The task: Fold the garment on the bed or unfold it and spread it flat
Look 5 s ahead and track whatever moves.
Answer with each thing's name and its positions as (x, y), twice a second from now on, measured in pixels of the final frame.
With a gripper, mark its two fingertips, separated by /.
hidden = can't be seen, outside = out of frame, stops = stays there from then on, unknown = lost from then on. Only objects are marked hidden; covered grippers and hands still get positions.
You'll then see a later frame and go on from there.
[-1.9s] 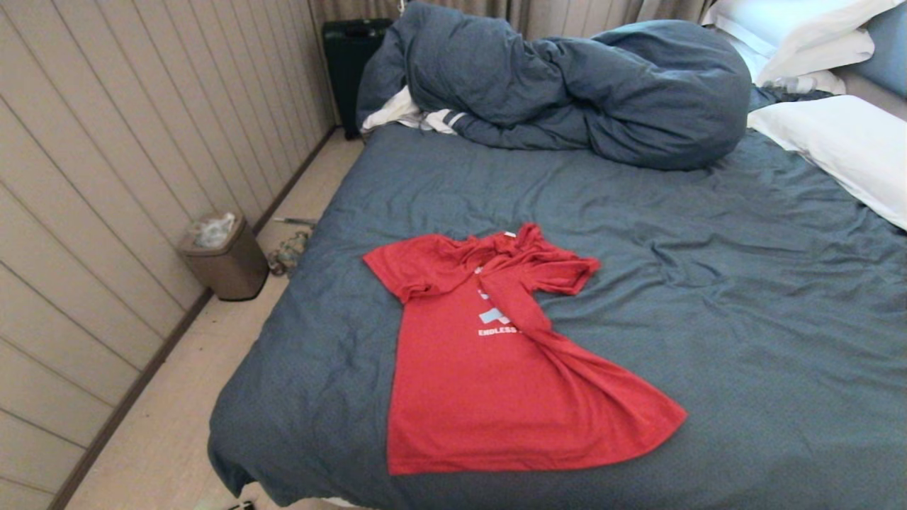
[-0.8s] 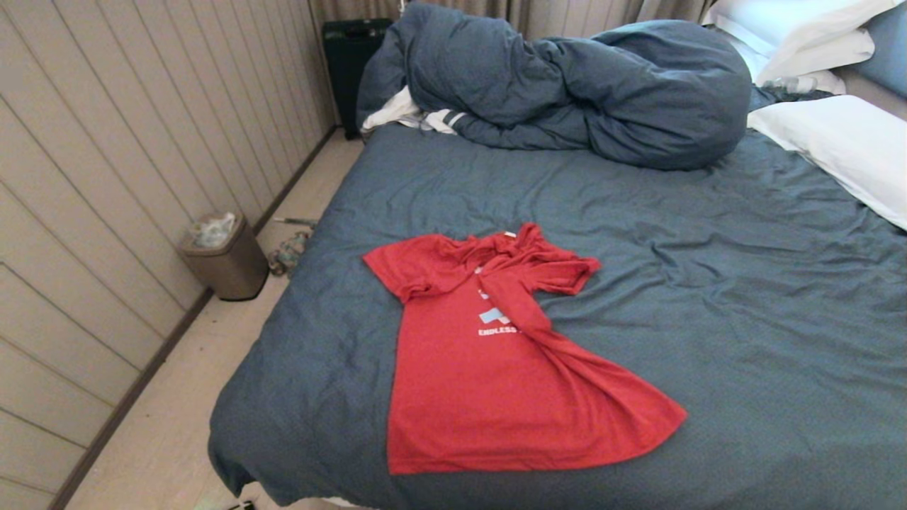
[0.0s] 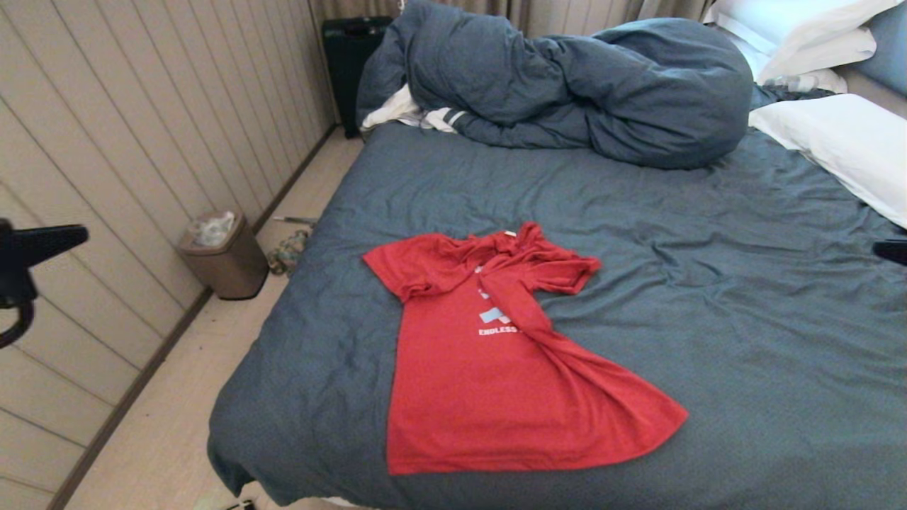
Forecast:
red T-shirt: (505, 364) (505, 364) (505, 364) (505, 364) (505, 364) (505, 364) (508, 366) (515, 371) stops
robot's left gripper: (82, 231)/(84, 231) (276, 282)/(278, 282) (317, 273)/(318, 273) (334, 274)/(335, 274) (338, 272)/(338, 271) (338, 269)/(339, 269) (337, 264)/(338, 264) (338, 262)/(339, 262) (339, 263)/(340, 263) (336, 262)/(337, 262) (310, 255)/(311, 255)
robot's right gripper: (864, 243)/(867, 243) (725, 357)/(728, 357) (685, 397)/(709, 395) (655, 394)/(704, 389) (637, 400)/(691, 395) (645, 416)/(666, 413) (689, 437)/(692, 437) (719, 479)/(721, 479) (734, 490)/(736, 490) (716, 480)/(757, 479) (716, 356)/(779, 354)

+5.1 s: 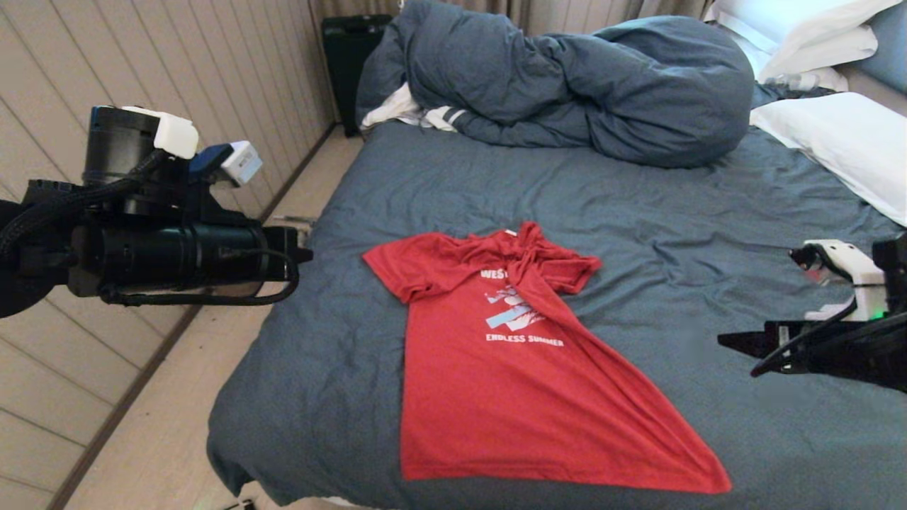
red T-shirt: (522, 374) (522, 374) (522, 374) (522, 377) (524, 394) (526, 415) stops
robot's left gripper: (307, 253)/(308, 253) (297, 242)/(298, 242) (292, 239)/(293, 239) (292, 230)/(293, 230) (291, 230)/(292, 230) (291, 220)/(292, 220) (325, 182)/(326, 182) (365, 217)/(366, 217) (375, 251)/(375, 251) (374, 266)/(375, 266) (371, 276)/(377, 276)
robot's right gripper: (713, 342)/(778, 340) (710, 316)/(735, 314) (719, 330)/(722, 330) (720, 331)/(722, 331) (721, 334)/(723, 334) (719, 330)/(721, 330) (694, 255)/(696, 255) (638, 230)/(640, 230) (624, 235)/(626, 235) (622, 242)/(623, 242) (620, 246)/(622, 246)

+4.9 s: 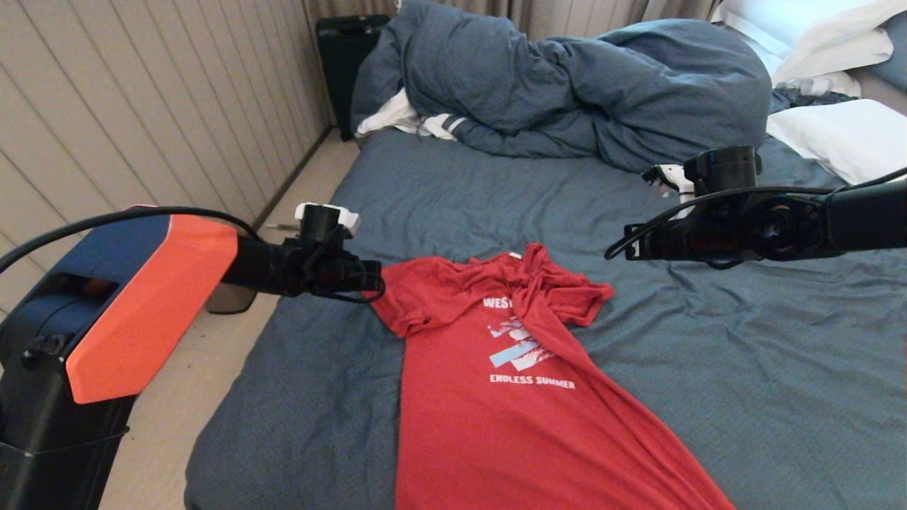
robot's left gripper: (373, 277)/(374, 277) (359, 271)/(386, 271) (355, 287)/(394, 287) (361, 292)/(393, 292) (375, 283)/(376, 283) (353, 256)/(354, 257) (344, 259)/(345, 259) (333, 259)/(359, 261) (342, 247)/(364, 247) (363, 241)/(364, 241) (367, 242)/(368, 242)
robot's right gripper: (620, 244)/(622, 244) (621, 248)/(622, 247) (620, 245)/(621, 245) (616, 246)/(618, 246) (613, 246)/(615, 246) (610, 241)/(611, 241) (604, 239)/(605, 239) (603, 240)/(605, 240) (607, 248)/(608, 248) (600, 266)/(608, 265) (575, 283)/(609, 279)

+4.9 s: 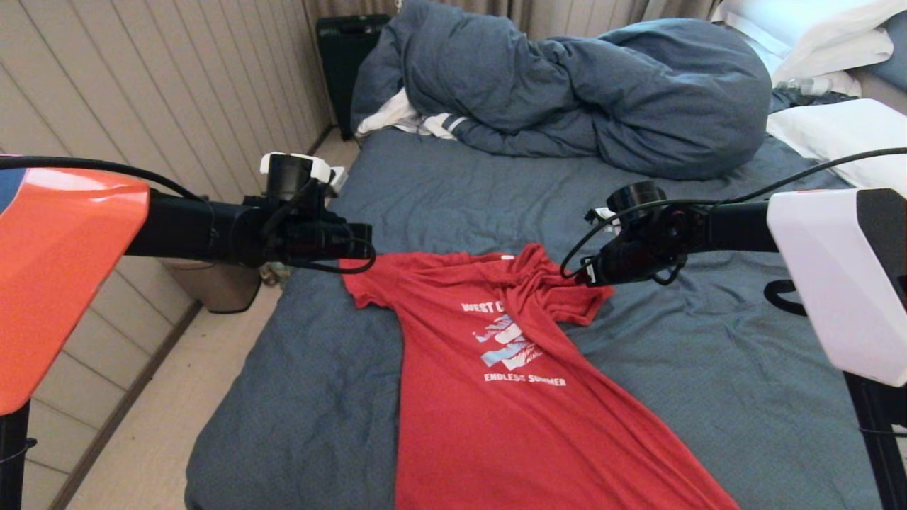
robot's left gripper: (367, 242)/(368, 242) (369, 244)/(370, 244) (371, 240)/(372, 240) (371, 237)/(371, 237) (371, 230)/(372, 230) (368, 230)/(369, 230) (368, 229)/(369, 229) (364, 215)/(365, 215) (357, 221)/(358, 221) (337, 233)/(338, 232) (349, 265)/(350, 265)
robot's right gripper: (577, 281)/(608, 277) (566, 293)/(606, 287) (586, 282)/(588, 281) (603, 250)/(606, 249) (631, 242)/(634, 241) (636, 244)/(639, 243) (623, 249)/(646, 243) (619, 236)/(661, 228) (638, 258)/(639, 258) (630, 262)/(632, 262) (615, 253)/(616, 253)

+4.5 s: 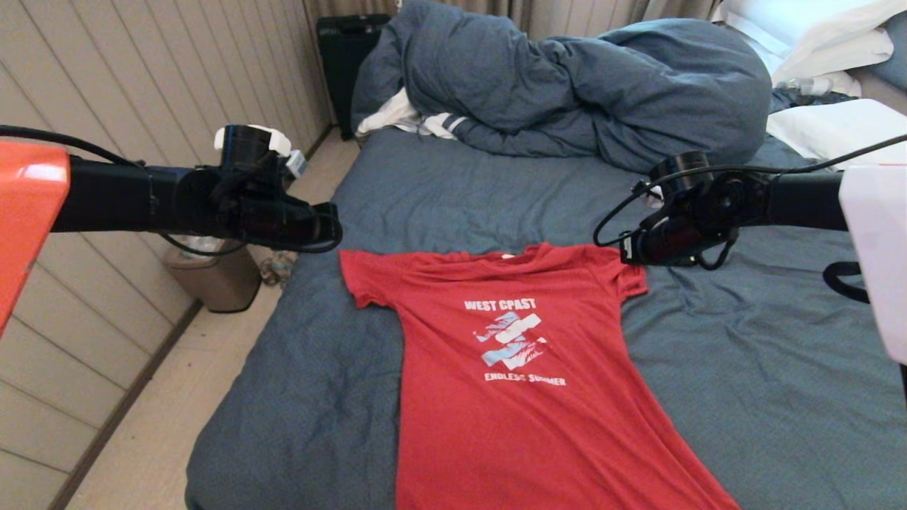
robot's left gripper: (337, 234)/(337, 234) (351, 267)/(351, 267) (355, 278)/(356, 277) (355, 269)/(356, 269) (352, 253)/(352, 253) (346, 241)/(347, 241) (342, 237)/(343, 237) (338, 233)/(339, 233) (330, 230)/(330, 230) stops
robot's right gripper: (629, 261)/(631, 262) (614, 253)/(616, 253) (614, 254)/(615, 254) (545, 263)/(546, 263) (511, 276)/(512, 275) (509, 261)/(510, 261) (508, 251)/(510, 251) (522, 223)/(524, 223) (597, 245)/(599, 245) (631, 255)/(633, 255) (632, 267)/(651, 271)

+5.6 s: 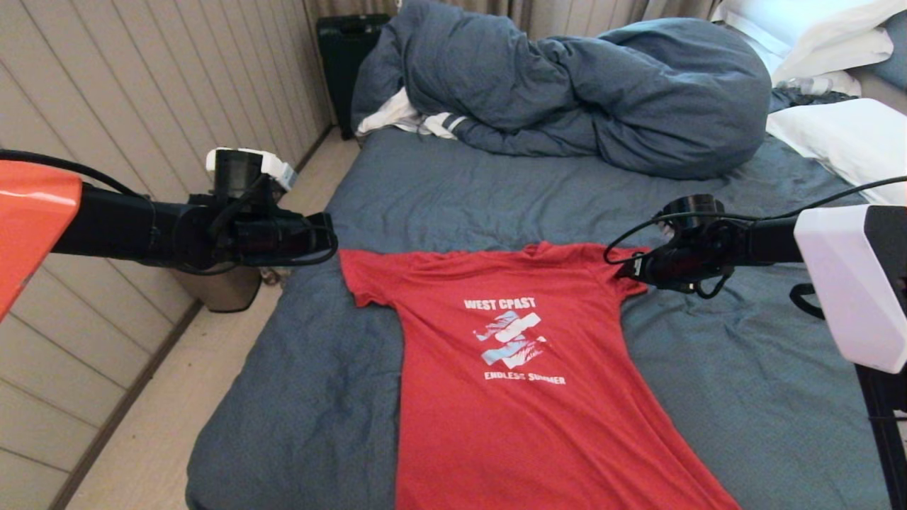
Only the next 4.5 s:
robot's right gripper: (614, 275)/(653, 285) (630, 283)/(633, 284) (622, 260)/(624, 260) (580, 264)/(581, 264) (549, 280)/(561, 278) (548, 265)/(585, 262) (583, 260)/(611, 261) (597, 273)/(603, 274) (581, 278)/(615, 282) (575, 281)/(615, 286)

